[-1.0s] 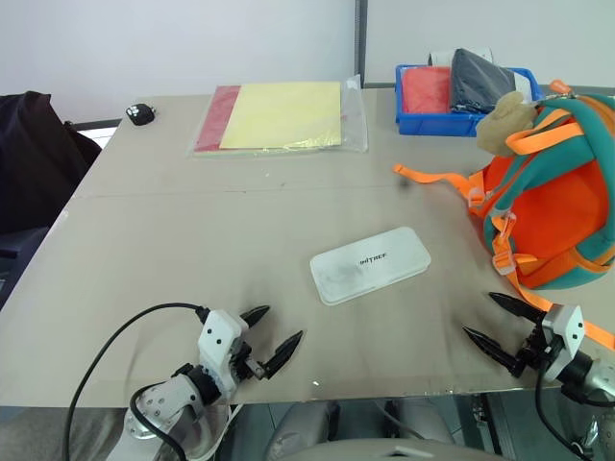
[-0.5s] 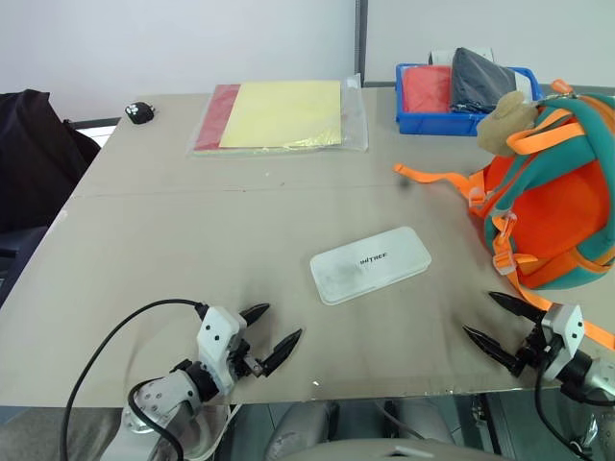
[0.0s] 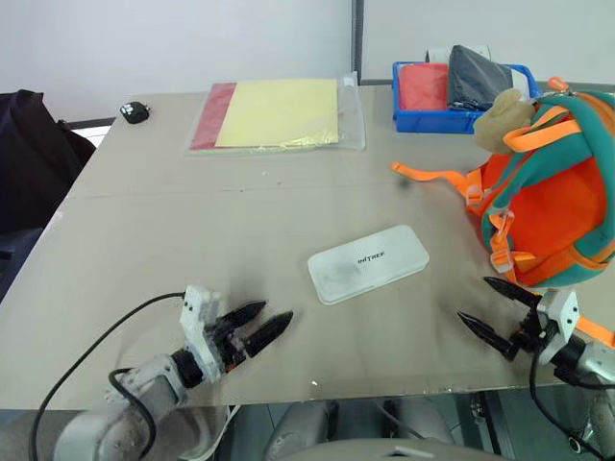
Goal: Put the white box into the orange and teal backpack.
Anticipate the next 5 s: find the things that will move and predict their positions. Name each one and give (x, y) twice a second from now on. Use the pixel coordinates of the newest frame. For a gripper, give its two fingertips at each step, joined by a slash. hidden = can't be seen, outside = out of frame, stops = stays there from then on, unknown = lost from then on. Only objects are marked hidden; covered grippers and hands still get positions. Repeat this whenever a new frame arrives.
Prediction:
white box: (369, 265) (363, 264) (356, 263) (349, 261) (334, 246) (316, 226) (292, 204) (266, 185) (239, 167) (209, 151) (246, 182)
orange and teal backpack: (557, 192) (555, 190) (551, 188) (548, 185) (541, 181) (533, 175) (502, 169) (468, 178) (434, 187) (407, 194) (407, 190)
tan plush keychain: (506, 126) (504, 123) (501, 120) (499, 117) (489, 114) (476, 110) (437, 121) (417, 159) (396, 196) (380, 227) (382, 218)
left gripper: (266, 302)/(293, 311) (293, 287)/(310, 287) (314, 276)/(325, 273) (335, 266)/(340, 259) (320, 254)/(324, 248) (302, 238)/(306, 232) (281, 220)/(283, 213) (257, 210)/(259, 202) (234, 200)/(235, 191) (209, 190)/(209, 181) (241, 218)/(244, 210)
right gripper: (482, 278)/(456, 312) (462, 253)/(436, 287) (447, 237)/(421, 269) (433, 222)/(406, 252) (435, 200)/(415, 223) (436, 173)/(425, 187) (395, 151)/(391, 157) (398, 173)/(394, 180) (401, 196)/(397, 203) (404, 214)/(400, 222) (406, 208)/(402, 216)

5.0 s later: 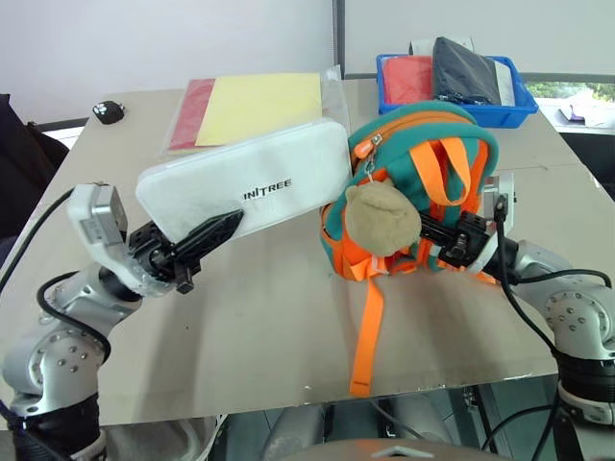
white box: (246, 182) (284, 207) hidden hidden hidden hidden hidden hidden hidden hidden hidden
orange and teal backpack: (407, 190) (408, 188) (411, 180) (404, 184) (404, 185) (404, 186) (403, 186) (402, 186) (401, 185) (392, 186) (378, 188)
tan plush keychain: (382, 218) (380, 218) (368, 198) (371, 203) (368, 209) (367, 212) (365, 214) (363, 215) (365, 210) (313, 200) (257, 206)
left gripper: (241, 218)/(244, 210) (271, 231)/(276, 228) (362, 186)/(368, 188) (357, 157)/(367, 193) (348, 182)/(366, 207) (345, 196)/(369, 220) (342, 200)/(363, 224) (338, 204)/(357, 228) (353, 205)/(382, 228) (311, 203)/(324, 211) (253, 210)/(265, 217)
right gripper: (406, 208)/(402, 216) (403, 208)/(399, 216) (392, 205)/(388, 213) (393, 213)/(389, 221) (392, 212)/(388, 220) (390, 212)/(386, 220) (388, 212)/(384, 220) (386, 212)/(382, 220) (386, 212)/(382, 220) (380, 213)/(376, 220) (374, 214)/(370, 221)

